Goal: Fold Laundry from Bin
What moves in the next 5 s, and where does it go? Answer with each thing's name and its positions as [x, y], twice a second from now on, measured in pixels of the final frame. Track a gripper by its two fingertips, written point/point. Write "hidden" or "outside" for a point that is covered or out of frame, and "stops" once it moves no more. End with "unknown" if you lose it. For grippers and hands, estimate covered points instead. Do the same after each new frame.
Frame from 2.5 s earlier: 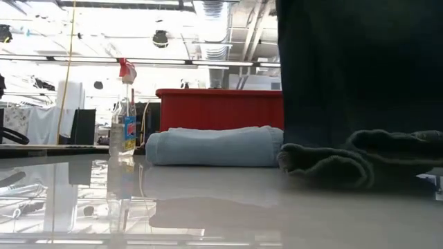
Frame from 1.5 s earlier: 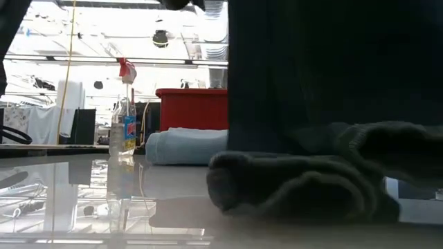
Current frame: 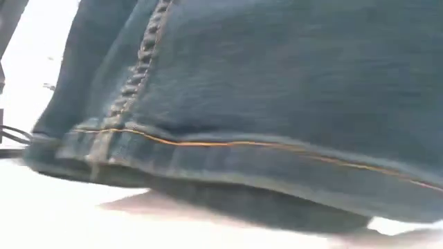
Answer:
dark blue jeans: [246, 100] [214, 50] [158, 37] [118, 33] [87, 31] [90, 26] [93, 24] [95, 24] [101, 28] [129, 31] [248, 39]

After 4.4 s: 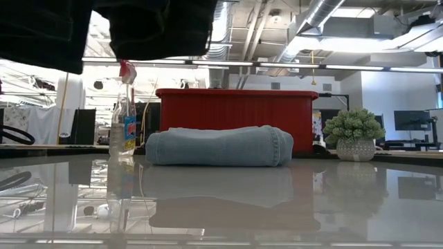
dark blue jeans: [105, 29] [224, 38] [343, 46] [388, 57] [382, 69] [376, 81] [374, 83] [370, 83] [358, 85] [335, 83] [229, 70]

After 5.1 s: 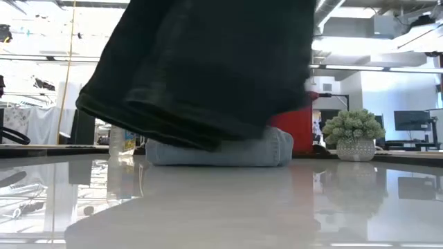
dark blue jeans: [208, 68] [196, 80] [197, 85] [212, 77] [265, 56] [297, 62] [323, 70] [350, 76] [377, 82] [370, 82] [362, 81]

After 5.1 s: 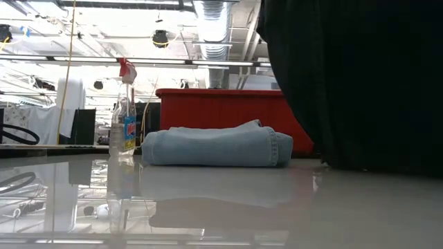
dark blue jeans: [361, 80] [361, 80] [361, 80] [356, 81] [350, 83] [352, 83] [289, 30] [256, 31] [233, 48] [211, 64] [201, 77]

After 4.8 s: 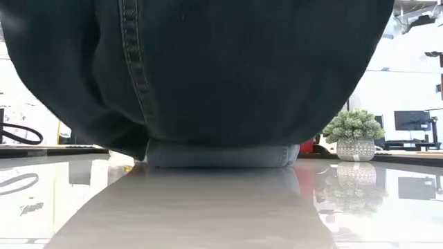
dark blue jeans: [199, 69] [204, 90] [190, 126] [195, 127] [197, 126] [197, 126] [198, 127] [197, 124] [196, 116] [195, 111] [194, 118]
robot's left gripper: outside [169, 56]/[169, 56] [171, 97]/[172, 97] [156, 95]/[163, 84] [176, 33]/[180, 14] [216, 67]/[219, 63] [192, 108]/[195, 105] [191, 109]/[192, 109] [200, 52]/[200, 52] [198, 81]/[198, 80] [187, 115]/[187, 115]
robot's right gripper: outside [276, 8]/[275, 12] [260, 113]/[260, 115] [262, 120]/[263, 122] [262, 120]/[263, 122] [263, 119]/[264, 122] [265, 121]/[266, 123] [272, 110]/[273, 118] [296, 40]/[293, 58] outside [214, 74]/[215, 75]

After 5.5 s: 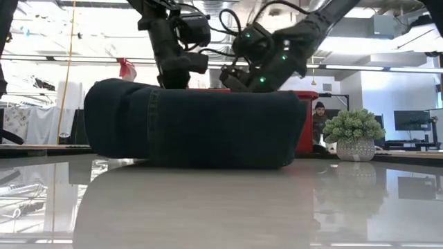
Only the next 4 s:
robot's left gripper: [176, 116]/[177, 114] [188, 76]/[193, 72] [163, 127]/[167, 127] [168, 127]/[171, 126] [167, 128]/[170, 127] [168, 127]/[171, 127] [167, 128]/[170, 127] [167, 128]/[170, 127] [177, 80]/[180, 76]
robot's right gripper: [225, 139]/[225, 139] [225, 139]/[225, 139] [226, 137]/[227, 137] [229, 42]/[229, 43] [250, 129]/[250, 129] [220, 67]/[220, 67] [216, 82]/[216, 82] [205, 92]/[205, 92] [209, 117]/[209, 118]

